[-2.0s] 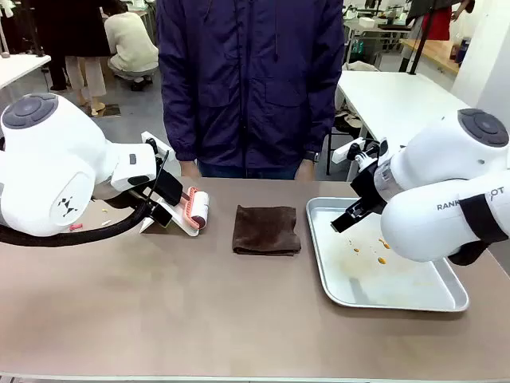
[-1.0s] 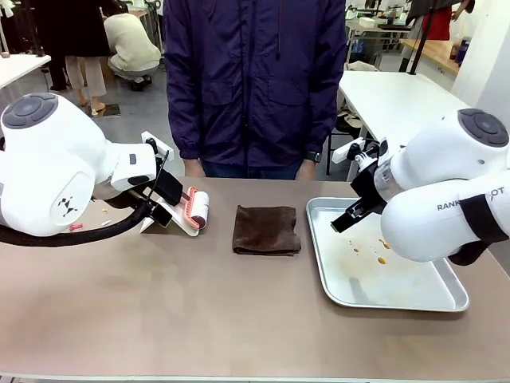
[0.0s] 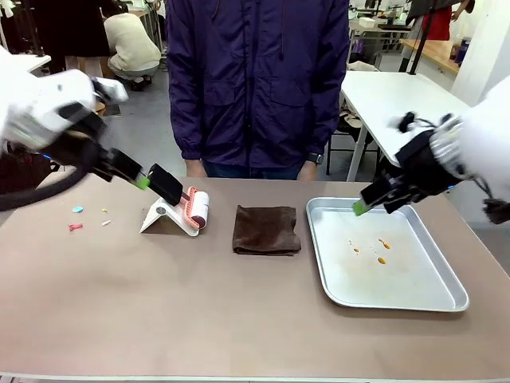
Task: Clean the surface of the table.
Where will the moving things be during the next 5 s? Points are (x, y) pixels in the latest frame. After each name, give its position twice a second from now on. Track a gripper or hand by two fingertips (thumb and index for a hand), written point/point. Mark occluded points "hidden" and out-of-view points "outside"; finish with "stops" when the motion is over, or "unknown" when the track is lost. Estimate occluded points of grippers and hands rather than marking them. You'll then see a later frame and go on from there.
robot's left gripper: (144, 187)/(114, 179) (44, 150)/(25, 161) (15, 141)/(11, 168) (50, 137)/(44, 168) (30, 143)/(24, 173) outside (64, 119)/(43, 143) (126, 133)/(99, 149) (139, 144)/(115, 161) (142, 147)/(119, 165) (148, 156)/(124, 174)
robot's right gripper: (385, 210)/(356, 209) (463, 174)/(454, 142) outside outside outside (481, 189)/(474, 154) (400, 191)/(374, 173) (333, 205)/(303, 197) (297, 226)/(264, 213) (295, 222)/(263, 207) (302, 223)/(269, 211)

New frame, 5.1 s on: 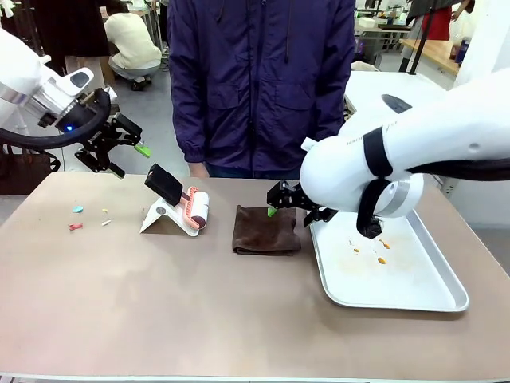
pink lint roller with black handle: (179, 198) (179, 198) (179, 198) (179, 198) (179, 198) (179, 198) (179, 198) (180, 198) (181, 194) (175, 183) (165, 168)
brown cloth: (266, 231) (266, 231) (266, 231) (266, 231) (266, 231) (268, 231) (269, 231) (272, 231) (272, 231) (273, 222) (274, 207)
robot's left gripper: (150, 158)/(126, 176) (160, 162)/(137, 183) (165, 162)/(143, 185) (172, 167)/(149, 190) (171, 170)/(148, 192) (170, 173)/(152, 191) (166, 178)/(156, 188) (164, 177)/(158, 183) (164, 176)/(159, 181) (165, 168)/(160, 173) (142, 149)/(138, 156)
robot's right gripper: (303, 225)/(271, 213) (300, 223)/(266, 215) (294, 225)/(260, 220) (294, 222)/(261, 219) (294, 227)/(261, 224) (296, 229)/(266, 226) (291, 230)/(270, 229) (283, 230)/(278, 230) (283, 230)/(279, 230) (286, 226)/(282, 225) (274, 196)/(272, 193)

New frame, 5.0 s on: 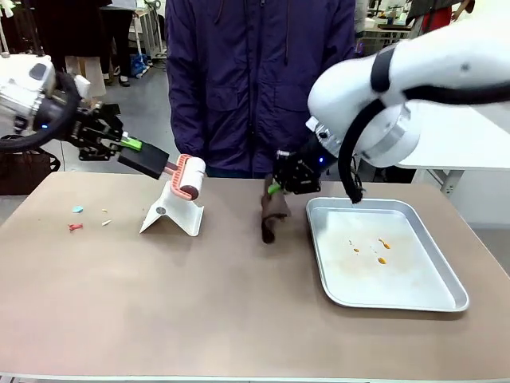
pink lint roller with black handle: (165, 168) (114, 165) (29, 172) (10, 179) (12, 166) (12, 167) stops
brown cloth: (274, 207) (273, 193) (351, 199) (435, 174) (453, 181) stops
hand on the right: outside outside (304, 184)/(310, 192) (300, 183)/(307, 191) (298, 181)/(304, 189) (297, 181)/(304, 189) (297, 181)/(304, 189) (297, 180)/(306, 188) (305, 171)/(319, 184) (315, 160)/(336, 179) (323, 152)/(349, 175)
robot's left gripper: (142, 149)/(138, 156) (77, 144)/(77, 153) outside outside stops
robot's right gripper: (274, 196)/(272, 193) (284, 187)/(283, 184) (358, 187)/(358, 184) (439, 164)/(441, 160) (469, 170)/(472, 165) stops

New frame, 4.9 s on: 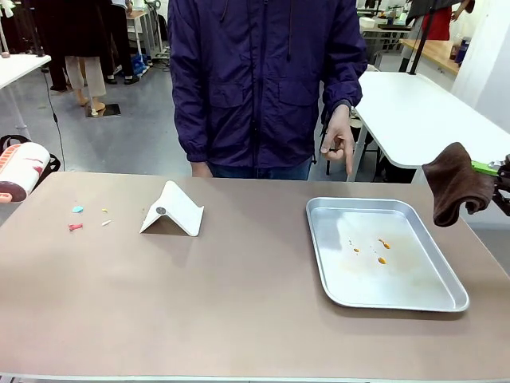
brown cloth: (457, 182) (443, 193) (417, 212) (415, 225) (412, 237) (407, 245) (393, 246) (378, 247) (356, 244) (347, 248) (352, 245)
hand on the left: (213, 181)/(206, 189) (212, 181)/(205, 189) (211, 181)/(204, 189) (211, 181)/(203, 189) (210, 181)/(203, 189) (209, 180)/(201, 188) (204, 181)/(197, 189) (195, 183)/(188, 191) outside (184, 185)/(178, 193) (194, 182)/(187, 190)
hand on the right: (323, 152)/(349, 175) (322, 152)/(348, 174) (321, 152)/(347, 174) (319, 152)/(345, 174) (317, 152)/(343, 174) (315, 152)/(339, 174) (305, 152)/(323, 169) (301, 173)/(310, 181) (300, 182)/(308, 190) (299, 181)/(306, 188) (286, 181)/(293, 190)
robot's right gripper: (468, 172)/(470, 167) (450, 185)/(451, 180) (422, 204)/(421, 201) (417, 210)/(414, 208) (419, 229)/(415, 227) (410, 238)/(406, 237) (389, 242)/(386, 240) (369, 241)/(366, 239) (347, 239)/(344, 238) (337, 244)/(335, 243) (348, 245)/(345, 244)

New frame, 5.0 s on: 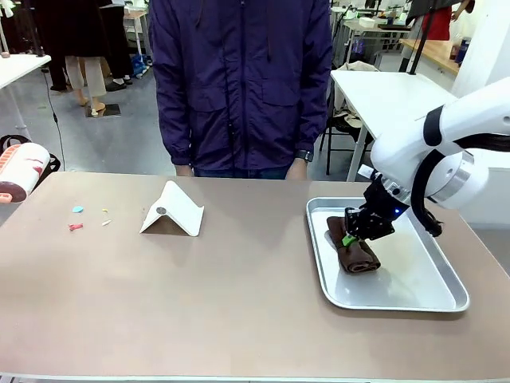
brown cloth: (352, 245) (372, 240) (390, 232) (396, 217) (401, 202) (448, 187) (490, 185) (498, 193) stops
hand on the left: (194, 182)/(187, 190) (212, 182)/(205, 190) (218, 180)/(211, 188) stops
hand on the right: (286, 181)/(293, 190) (309, 181)/(316, 189) (311, 181)/(317, 190) (316, 182)/(322, 190) stops
robot's right gripper: (348, 245)/(345, 244) (371, 240)/(368, 239) (395, 238)/(392, 236) (390, 229)/(387, 227) (399, 195)/(399, 192) (452, 177)/(454, 172) outside outside stops

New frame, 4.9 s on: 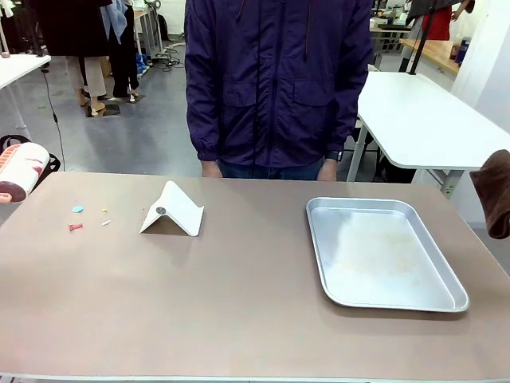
pink lint roller with black handle: (10, 171) (8, 177) (7, 188) (10, 204) (14, 214) (20, 214) (27, 214) (33, 211) (43, 209) (56, 206) (75, 203)
blue scrap: (77, 209) (77, 209) (77, 209) (77, 209) (77, 209) (77, 209) (77, 209) (77, 209) hidden hidden (105, 190)
red scrap: (76, 227) (76, 227) (76, 227) (76, 227) (76, 227) (76, 227) (76, 227) (76, 227) hidden hidden (110, 206)
robot's left gripper: outside outside outside outside outside outside outside outside (10, 194)/(5, 201) (27, 193)/(23, 200) (50, 191)/(46, 198)

